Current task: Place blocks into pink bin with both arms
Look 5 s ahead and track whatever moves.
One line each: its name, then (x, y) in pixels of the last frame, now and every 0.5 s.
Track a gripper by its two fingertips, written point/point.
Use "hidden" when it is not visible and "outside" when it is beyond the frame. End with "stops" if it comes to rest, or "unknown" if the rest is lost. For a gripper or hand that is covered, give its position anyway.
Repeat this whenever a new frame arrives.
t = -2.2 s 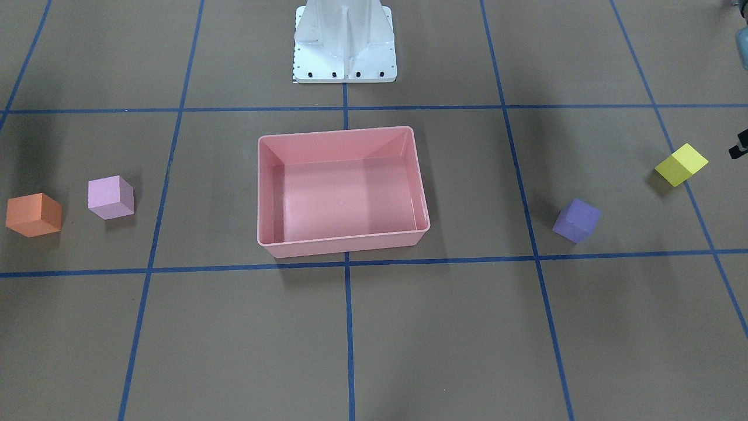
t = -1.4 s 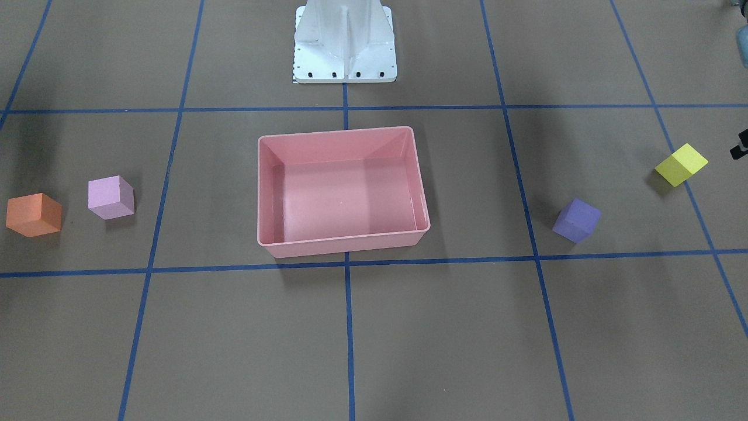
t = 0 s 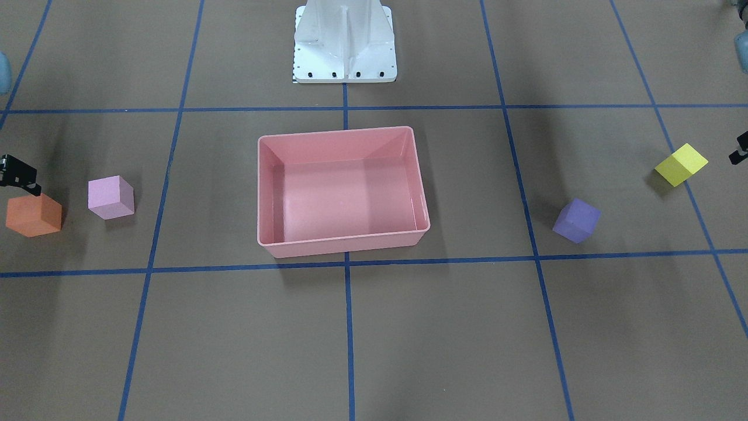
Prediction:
orange block: (34, 215) (34, 215) (34, 215) (46, 213) (71, 210) (124, 204) (197, 197) (270, 190) (302, 193) (300, 204) (298, 215)
robot's left gripper: outside/(733, 162) outside/(733, 161) outside/(733, 162) outside/(733, 162) (743, 180)/(705, 177) (663, 198)/(633, 204) (618, 203)/(593, 217) (601, 198)/(578, 215) (583, 200)/(560, 219) (575, 209)/(552, 229) (580, 210)/(558, 230)
robot's right gripper: (36, 193)/outside (50, 202)/(4, 211) (51, 211)/(8, 219) (49, 213)/(17, 219) (69, 207)/(35, 213) (164, 198)/(131, 199) (280, 190)/(249, 189) (315, 186)/(285, 185) (321, 191)/(289, 189) stops

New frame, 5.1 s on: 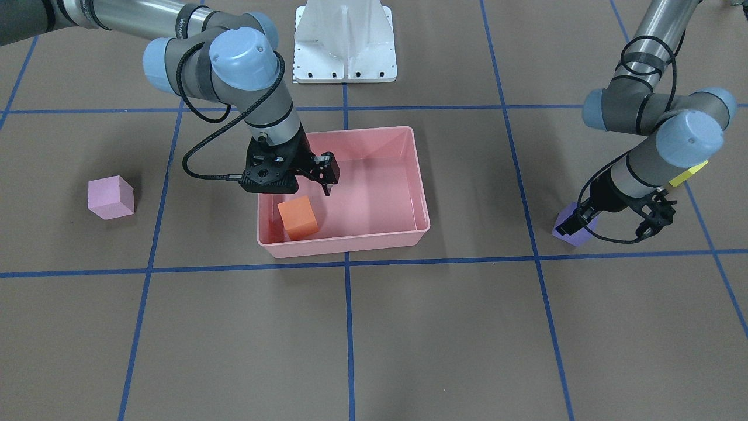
light pink block: (111, 198) (111, 198) (111, 198) (111, 198) (111, 198) (111, 198) (111, 198) (111, 198) (111, 198) (157, 189) (221, 176)
purple block: (576, 221) (548, 219) (521, 216) (477, 206) (420, 189) (379, 177) (377, 178) (374, 187) (370, 196) stops
robot's left gripper: (581, 211)/(559, 232) (578, 218)/(562, 233) (546, 218)/(531, 234) (457, 194)/(437, 211) (395, 175)/(374, 189) (386, 172)/(365, 185) (385, 172)/(364, 185) (385, 171)/(364, 184) (390, 165)/(358, 185) (420, 159)/(385, 177) (562, 152)/(521, 157)
robot's right gripper: (326, 194)/(288, 193) (313, 192)/(270, 189) (219, 204)/(176, 197) (128, 206)/(80, 203) (106, 205)/(57, 206) (124, 210)/(79, 215) (127, 205)/(83, 214) (128, 202)/(84, 212) (129, 199)/(89, 208) (126, 186)/(99, 193) (185, 190)/(156, 194)

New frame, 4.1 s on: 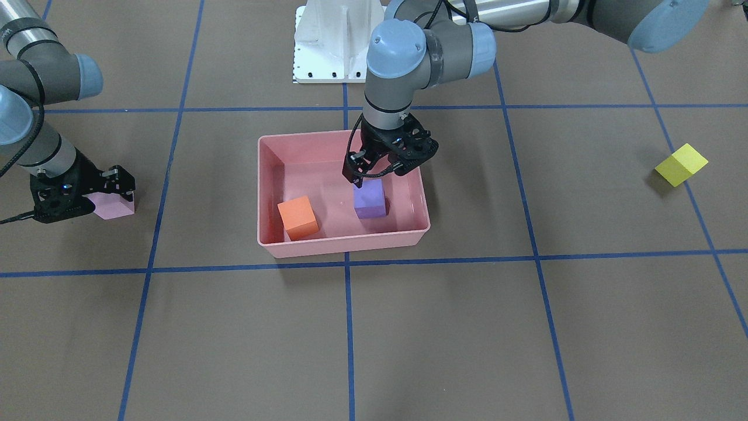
light pink block: (111, 198) (175, 185) (238, 173) (302, 161) (317, 155) (329, 166) (337, 184) stops
yellow block: (681, 165) (681, 165) (681, 165) (681, 165) (681, 165) (681, 165) (681, 165) (681, 165) (681, 165) (668, 165) (589, 169)
robot's left gripper: (391, 164)/(358, 184) (454, 155)/(417, 169) (598, 156)/(557, 159) (689, 175)/(652, 182) (703, 170)/(673, 185) (713, 163)/(685, 180) (715, 166)/(689, 183) (714, 159)/(690, 176) (710, 157)/(685, 174) (698, 158)/(676, 172) (666, 164)/(654, 173)
robot's right gripper: (126, 198)/(94, 206) (133, 185)/(105, 192) (218, 185)/(189, 188) (318, 164)/(290, 165) (335, 156)/(309, 157) (338, 159)/(302, 159) (338, 162)/(295, 162) (339, 159)/(295, 159) (324, 160)/(277, 161) (291, 167)/(244, 166) (230, 178)/(185, 172)

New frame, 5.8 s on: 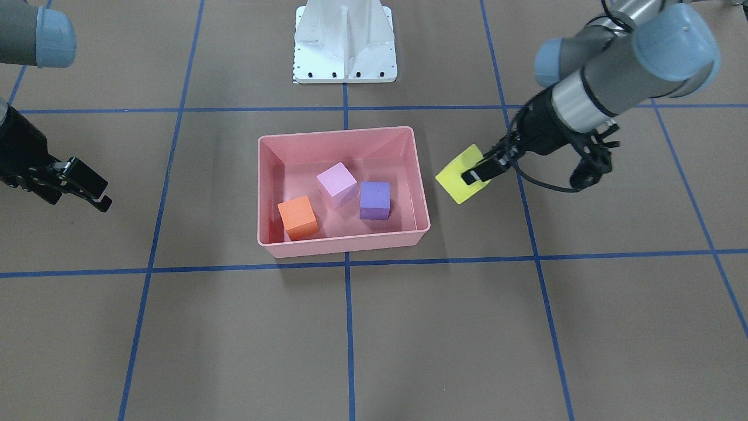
yellow block: (465, 174) (409, 165) (373, 161) (373, 165) stops
robot's left gripper: (478, 167)/(466, 180) (388, 150)/(372, 163) (384, 151)/(368, 163) (401, 147)/(367, 163) (500, 151)/(460, 153) (670, 162)/(626, 155) outside/(733, 175) outside/(740, 182) outside/(734, 180) stops
robot's right gripper: (107, 208)/(59, 201) (104, 213)/(56, 205) (104, 213)/(56, 206) (97, 211)/(49, 205) (29, 200)/outside outside outside outside outside stops

